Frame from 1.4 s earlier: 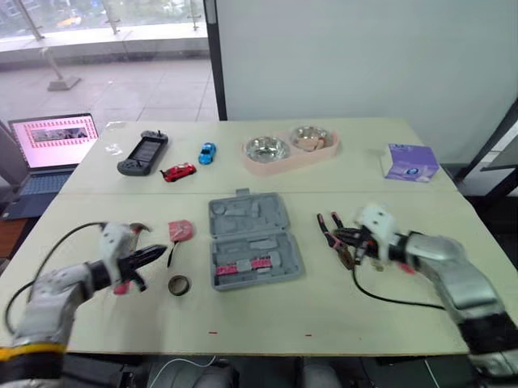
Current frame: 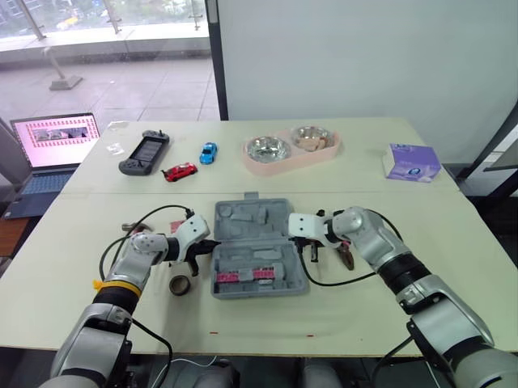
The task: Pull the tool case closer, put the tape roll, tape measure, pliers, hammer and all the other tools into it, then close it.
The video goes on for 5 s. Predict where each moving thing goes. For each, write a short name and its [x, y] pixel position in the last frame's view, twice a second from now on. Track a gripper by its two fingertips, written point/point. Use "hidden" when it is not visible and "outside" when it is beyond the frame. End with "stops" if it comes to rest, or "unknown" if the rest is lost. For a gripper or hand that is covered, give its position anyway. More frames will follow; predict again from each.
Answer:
grey tool case: [257, 247] [261, 276] [265, 293] [268, 297] [268, 310] stops
left gripper: [220, 242]/[220, 244] [222, 266]/[222, 268] [223, 285]/[223, 288] [226, 285]/[226, 287] [224, 297]/[224, 299] [201, 292]/[201, 295] [172, 283]/[173, 286] [147, 274]/[151, 279] [127, 264]/[138, 277] [107, 254]/[126, 275] [158, 267]/[163, 301]
right gripper: [290, 238]/[290, 240] [299, 268]/[299, 270] [303, 278]/[303, 280] [310, 285]/[310, 288] [312, 297]/[312, 299] [330, 289]/[330, 292] [352, 277]/[351, 279] [367, 261]/[363, 268] [371, 241]/[361, 259] [376, 221]/[358, 249] [320, 221]/[309, 256]

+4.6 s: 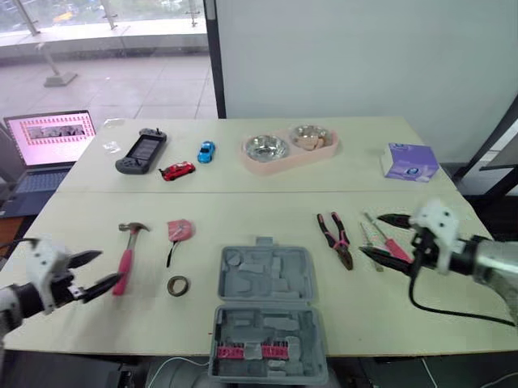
black tape roll: [179, 285] [179, 285] [179, 286] [184, 270] [192, 244] [216, 250] [227, 255] [229, 258] stops
left gripper: [103, 252]/[124, 274] [164, 272]/[166, 306] [179, 285]/[180, 310] [184, 271]/[190, 285] [192, 243]/[197, 250] [216, 249]/[219, 256] [227, 255]/[229, 262] [229, 255]/[230, 267] [231, 247]/[228, 269] stops
right gripper: [376, 217]/[358, 247] [310, 224]/[300, 260] [293, 230]/[284, 266] [295, 230]/[284, 265] [297, 230]/[285, 264] [299, 229]/[286, 262] [301, 230]/[287, 263] stops

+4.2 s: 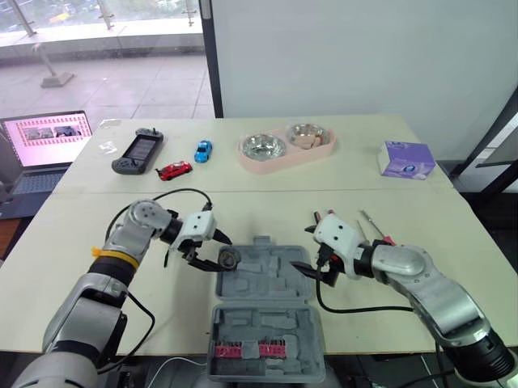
left gripper: [232, 244]/[227, 270] [233, 248]/[229, 267] [233, 251]/[231, 265] [233, 252]/[232, 262] [229, 249]/[227, 259] [228, 249]/[225, 259] [233, 251]/[230, 262] [236, 244]/[234, 254] [223, 246]/[223, 255] [224, 247]/[224, 256] [229, 247]/[228, 255]

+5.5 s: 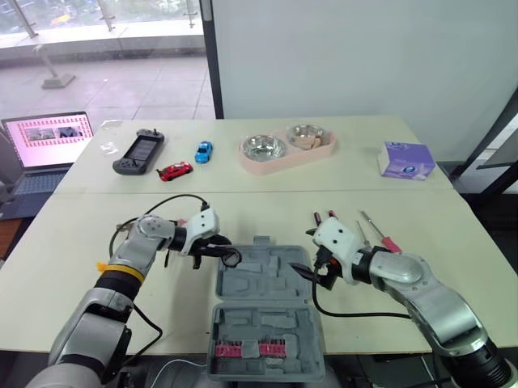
pink tape measure: [180, 231] [180, 231] hidden hidden [180, 231] [180, 231] [180, 231] [184, 228] [181, 234] [173, 278] [169, 307]
left gripper: [232, 244]/[231, 254] [232, 246]/[231, 255] [201, 236]/[206, 246] [76, 273]/[98, 289] [25, 288]/[56, 305] [85, 269]/[113, 280] [144, 250]/[170, 255] [173, 240]/[186, 240] [176, 246]/[181, 245] [171, 294]/[176, 294] [164, 326]/[176, 332]
right gripper: [305, 232]/[289, 264] [308, 231]/[291, 262] [333, 228]/[315, 258] [421, 253]/[395, 277] [448, 260]/[421, 284] [383, 240]/[364, 271] [319, 221]/[308, 258] [294, 215]/[285, 254] [298, 221]/[289, 259] stops

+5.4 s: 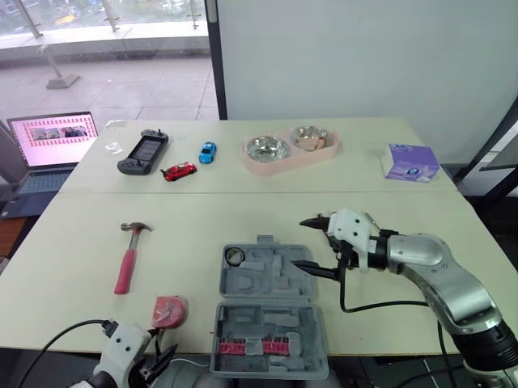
pink tape measure: [168, 312] [166, 313] [164, 314] [163, 315] [161, 315] [162, 296] [216, 263] [240, 255] [263, 261] [301, 278] [339, 295]
left gripper: [158, 330]/[178, 344] [155, 310]/[162, 336] [151, 289]/[146, 329] [164, 292]/[154, 333] [168, 299]/[159, 335] [167, 279]/[161, 314] [218, 245]/[218, 281] [240, 237]/[244, 273] [242, 243]/[246, 282] [227, 261]/[229, 305] [212, 279]/[213, 328]
right gripper: [299, 223]/[290, 262] [299, 220]/[289, 258] [299, 217]/[289, 254] [306, 217]/[294, 256] [312, 218]/[298, 256] [306, 209]/[292, 245] [273, 242]/[266, 255] [254, 250]/[249, 255] [261, 257]/[257, 260] [301, 273]/[297, 277] [341, 290]/[338, 293]

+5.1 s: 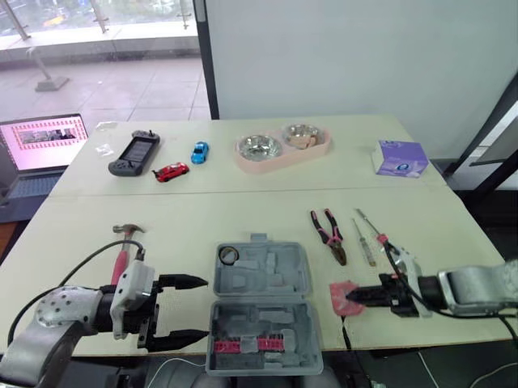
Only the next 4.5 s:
pink tape measure: [346, 298] [346, 302] [345, 305] [344, 309] [344, 309] [344, 309] [344, 309] [344, 309] [300, 261] [291, 255]
left gripper: [209, 283]/[210, 332] [207, 289]/[207, 341] [206, 296]/[204, 349] [205, 302]/[201, 357] [205, 304]/[201, 360] [202, 304]/[198, 360] [201, 304]/[197, 360] [201, 302]/[199, 356] [200, 289]/[201, 340] [201, 280]/[203, 328]
right gripper: [349, 293]/[346, 297] [349, 293]/[350, 309] [349, 292]/[354, 321] [350, 291]/[358, 334] [336, 279]/[347, 320] [339, 286]/[352, 327] [340, 290]/[349, 329] [338, 294]/[345, 325] [298, 253]/[301, 276] [287, 246]/[290, 268]

